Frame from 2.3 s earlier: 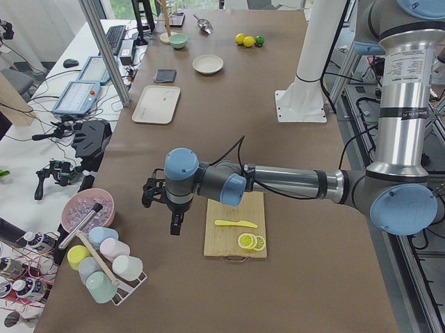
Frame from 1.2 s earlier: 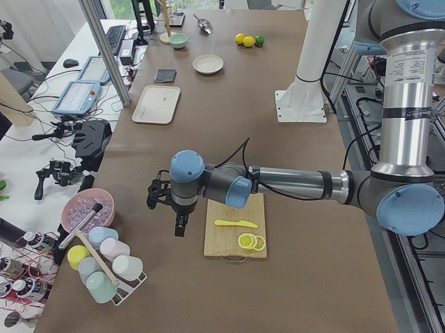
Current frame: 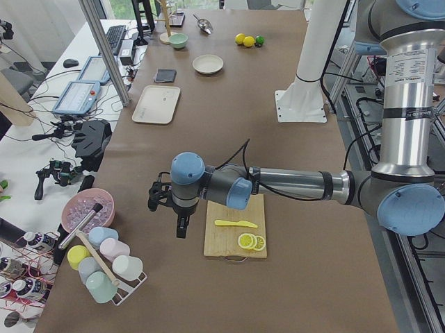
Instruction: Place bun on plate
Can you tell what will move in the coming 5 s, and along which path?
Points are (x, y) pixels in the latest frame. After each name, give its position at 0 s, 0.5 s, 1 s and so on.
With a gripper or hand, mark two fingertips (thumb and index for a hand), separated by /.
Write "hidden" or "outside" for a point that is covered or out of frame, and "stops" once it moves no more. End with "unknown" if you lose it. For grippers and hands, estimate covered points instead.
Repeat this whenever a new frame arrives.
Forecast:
green-handled tool: (3, 190) (8, 189) (13, 191) (14, 192) (14, 192) (14, 192) hidden hidden hidden hidden hidden
human hand: outside (4, 198)/(7, 189) (6, 193)/(10, 185) (8, 190)/(20, 179) (10, 188)/(32, 173) (13, 192)/(27, 181) outside outside outside outside outside
robot's left gripper: (182, 234)/(186, 210) (182, 234)/(186, 210) (181, 234)/(186, 210) (177, 226)/(183, 203) (172, 216)/(181, 194) (171, 209)/(179, 187) stops
robot's right gripper: (222, 7)/(224, 1) (222, 7)/(224, 1) (222, 7)/(224, 2) (221, 7)/(223, 2) (215, 12)/(216, 7) (210, 27)/(210, 23) (208, 47)/(209, 42) (210, 61)/(211, 55) (212, 62)/(212, 58) (211, 60)/(211, 59) (205, 56)/(205, 56)

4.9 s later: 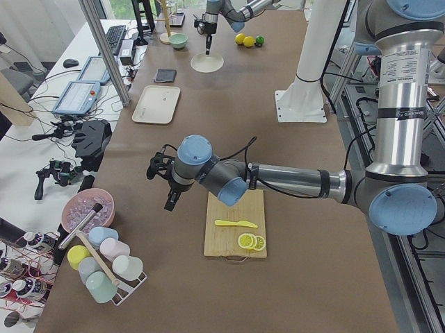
round cream plate: (207, 62) (210, 75) (212, 88) (215, 101) (215, 103) stops
robot's left gripper: (169, 206)/(178, 185) (171, 208)/(180, 187) (172, 206)/(180, 185) (190, 185)/(193, 165) (214, 184)/(216, 166) (219, 187)/(221, 168) (221, 190)/(223, 172) (222, 195)/(224, 179) (222, 192)/(223, 183) (222, 190)/(223, 183) (219, 183)/(220, 182)
robot's right gripper: (206, 56)/(206, 56) (209, 72)/(209, 72) (214, 88)/(214, 88) (213, 91)/(214, 91) (213, 92)/(213, 91) (214, 94)/(215, 89) (212, 85)/(214, 80) (210, 81)/(212, 76) (208, 79)/(211, 74) (207, 78)/(210, 73) (205, 75)/(208, 70)

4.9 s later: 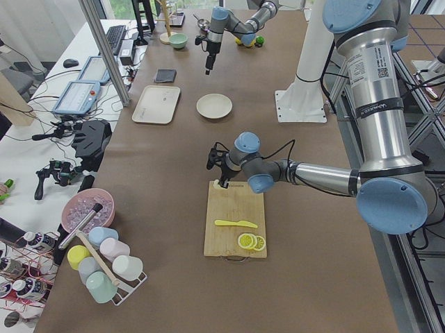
pale bun: (220, 185) (208, 148) (202, 122) (208, 114) (213, 106) (217, 101) hidden hidden hidden hidden (217, 101)
robot's left gripper: (220, 184)/(220, 183) (203, 153)/(203, 151) (205, 109)/(205, 108) (215, 100)/(215, 99) (215, 104)/(215, 103) (215, 107)/(215, 100) (215, 106)/(216, 93) (197, 108)/(199, 96) (177, 126)/(180, 114) (155, 165)/(161, 152) (161, 215)/(168, 194)
robot's right gripper: (205, 75)/(208, 71) (202, 63)/(206, 59) (204, 48)/(206, 43) (211, 37)/(212, 31) (212, 35)/(213, 29) (211, 35)/(212, 29) (211, 35)/(212, 29) (213, 33)/(213, 27) (218, 24)/(218, 18) (224, 16)/(224, 10) (223, 12)/(223, 7)

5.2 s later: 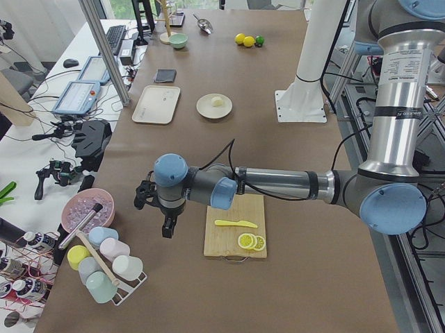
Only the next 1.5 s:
robot's left gripper: (170, 232)/(177, 209) (176, 239)/(182, 215) (175, 236)/(181, 211) (175, 236)/(181, 212)

